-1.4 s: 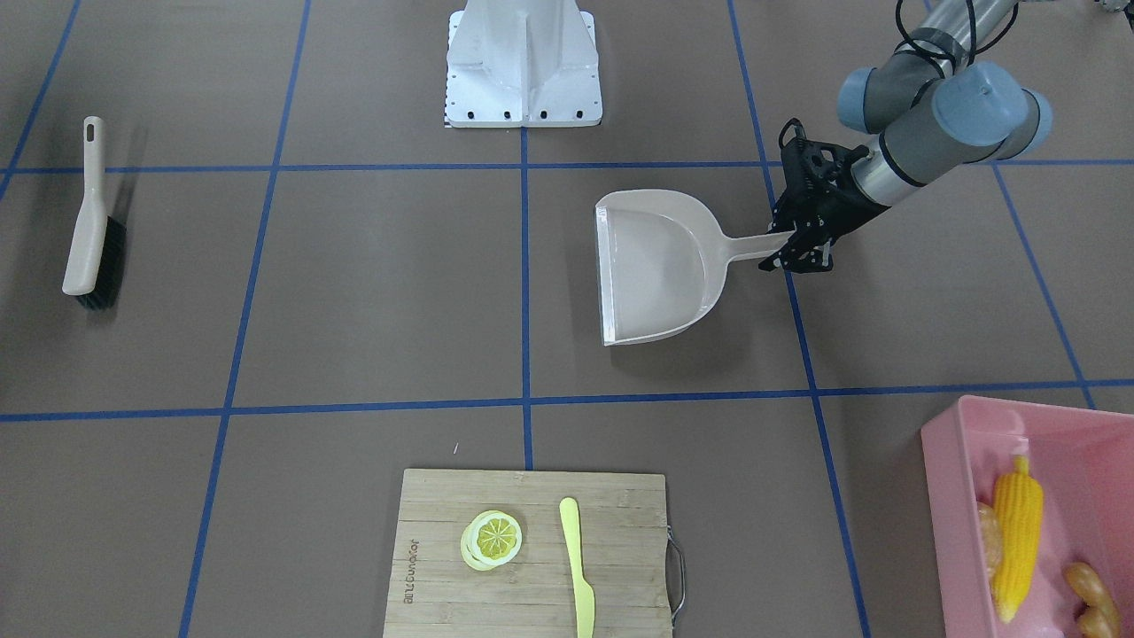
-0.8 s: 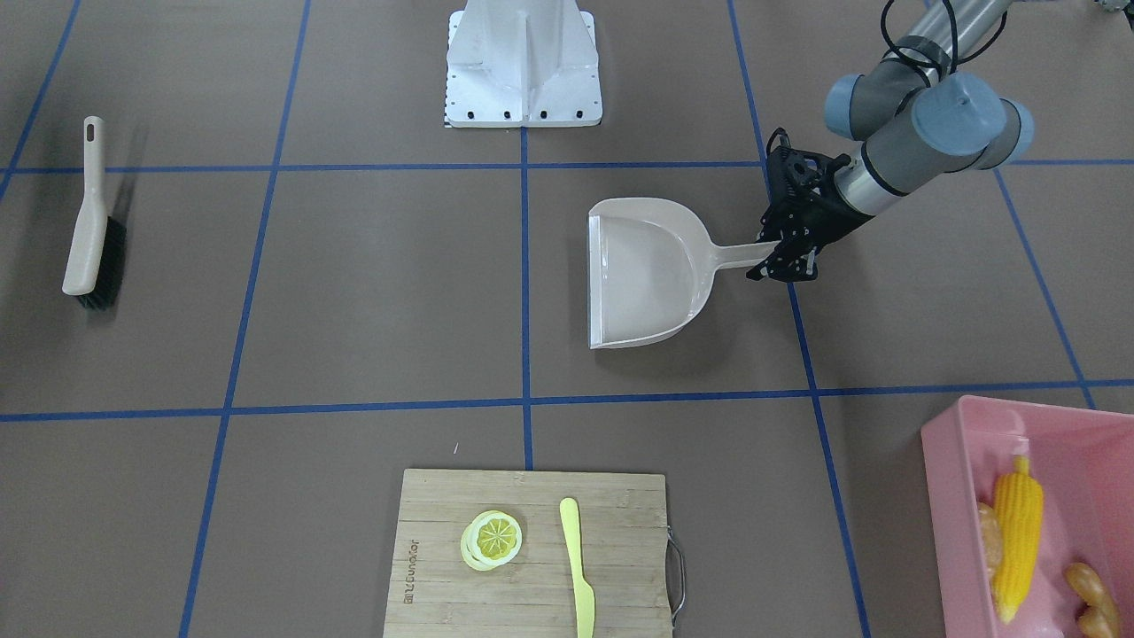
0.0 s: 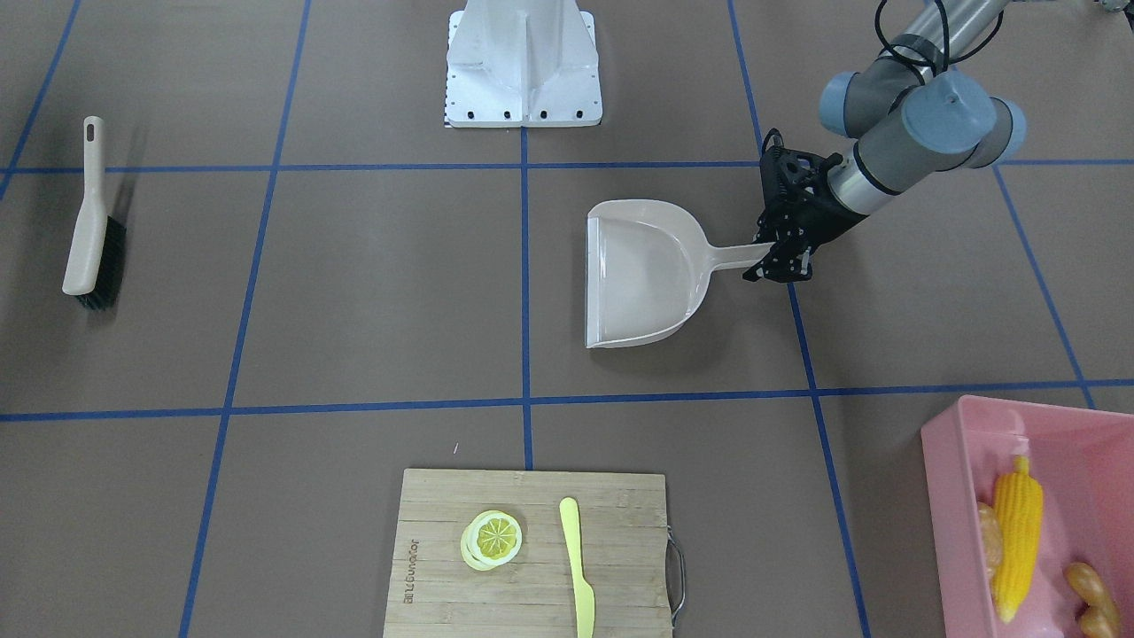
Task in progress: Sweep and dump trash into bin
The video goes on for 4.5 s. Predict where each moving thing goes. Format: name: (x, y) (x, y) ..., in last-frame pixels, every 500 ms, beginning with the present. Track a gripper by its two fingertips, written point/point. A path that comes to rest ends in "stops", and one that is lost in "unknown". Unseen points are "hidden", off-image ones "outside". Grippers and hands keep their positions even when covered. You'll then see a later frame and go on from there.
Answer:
robot's left gripper: (744, 281)/(742, 262) (745, 282)/(743, 263) (749, 289)/(744, 249) (762, 288)/(754, 235) (859, 282)/(828, 226) (1055, 276)/(986, 230) outside/(1100, 236) outside outside outside

